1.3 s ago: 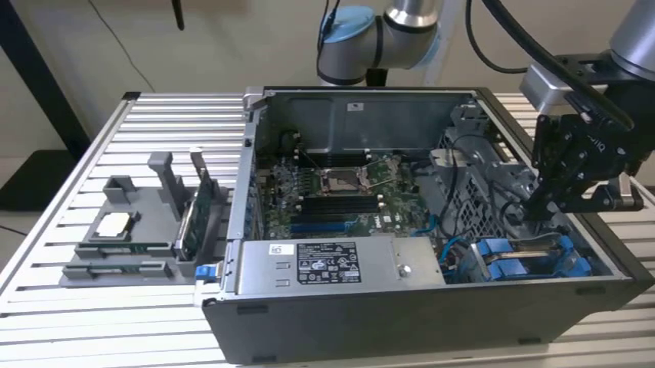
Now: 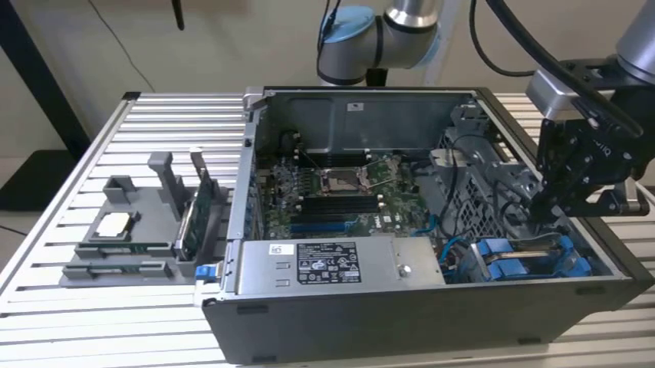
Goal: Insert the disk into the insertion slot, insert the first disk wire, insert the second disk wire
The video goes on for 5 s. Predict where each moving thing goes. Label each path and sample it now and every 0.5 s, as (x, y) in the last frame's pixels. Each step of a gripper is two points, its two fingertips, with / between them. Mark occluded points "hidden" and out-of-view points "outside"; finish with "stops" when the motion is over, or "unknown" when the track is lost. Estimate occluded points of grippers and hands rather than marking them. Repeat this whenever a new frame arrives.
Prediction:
gripper: (540, 213)/(544, 219) (540, 213)/(544, 220) (540, 215)/(544, 221) (540, 217)/(544, 223) (545, 220)/(549, 227) (548, 223)/(552, 230) (547, 226)/(551, 233) (546, 229)/(550, 235) (545, 230)/(549, 237) stops

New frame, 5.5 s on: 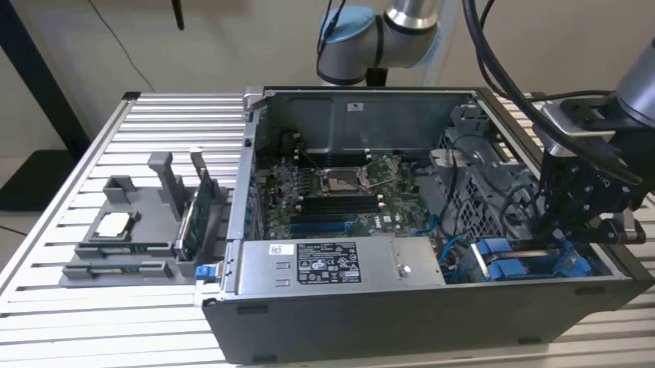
black disk cable: (514, 211) (514, 211) (515, 208) (517, 203) (517, 203) stops
gripper: (542, 236)/(545, 242) (541, 232)/(548, 244) (545, 226)/(553, 238) (551, 219)/(558, 230) (556, 212)/(564, 224) (561, 206)/(569, 217) (561, 205)/(569, 217) (559, 202)/(567, 213) (555, 195)/(563, 206) (557, 191)/(565, 202) (559, 189)/(567, 200)

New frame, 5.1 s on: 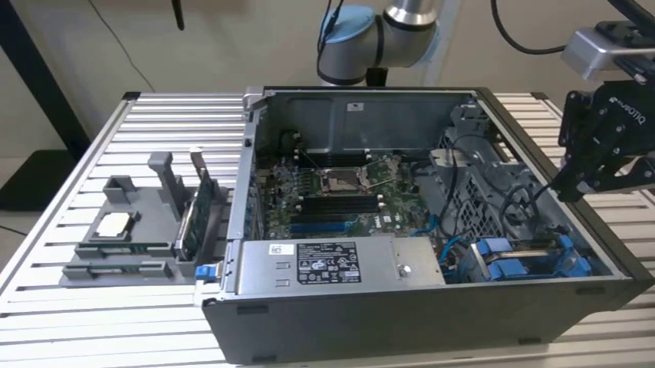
gripper: (560, 188)/(567, 199) (560, 185)/(568, 196) (561, 183)/(569, 194) (561, 183)/(569, 194) (562, 183)/(570, 194) (565, 183)/(572, 194) (568, 183)/(575, 193) stops

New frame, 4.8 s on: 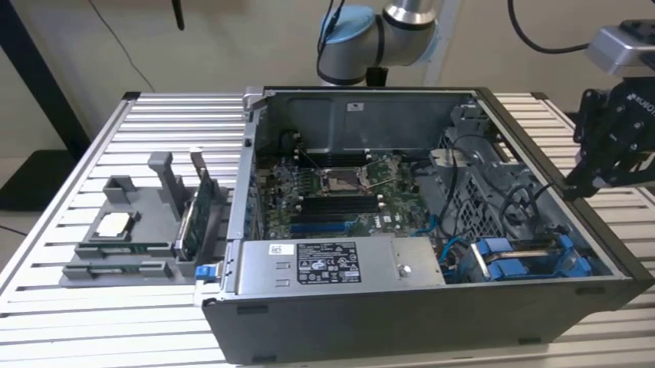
gripper: (573, 184)/(581, 195) (569, 186)/(577, 196) (568, 186)/(576, 196) (568, 186)/(576, 196) (568, 186)/(576, 196) (570, 189)/(573, 193) (571, 189)/(573, 193) (571, 190)/(574, 194) (568, 191)/(570, 195) (557, 191)/(560, 195) (547, 191)/(549, 195)

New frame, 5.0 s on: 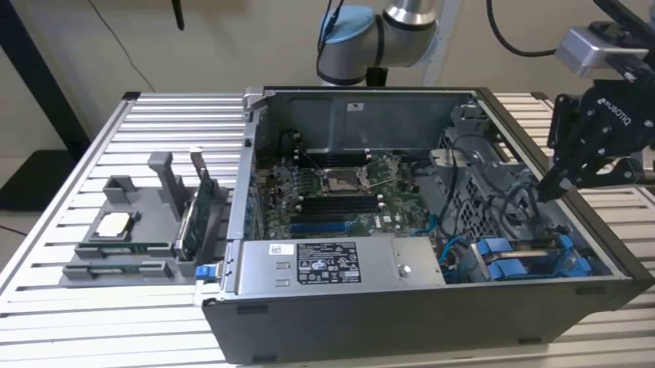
black disk cable: (514, 194) (512, 194) (511, 194) (509, 196) (507, 198) (506, 203) (506, 207) stops
gripper: (547, 191)/(549, 195) (540, 191)/(543, 194) (538, 190)/(540, 194) (533, 191)/(535, 194) (522, 192)/(525, 196) (521, 199)/(524, 204) (523, 208)/(525, 212) (523, 209)/(526, 213) (523, 209)/(526, 213) (527, 212)/(530, 217) (532, 216)/(535, 220)

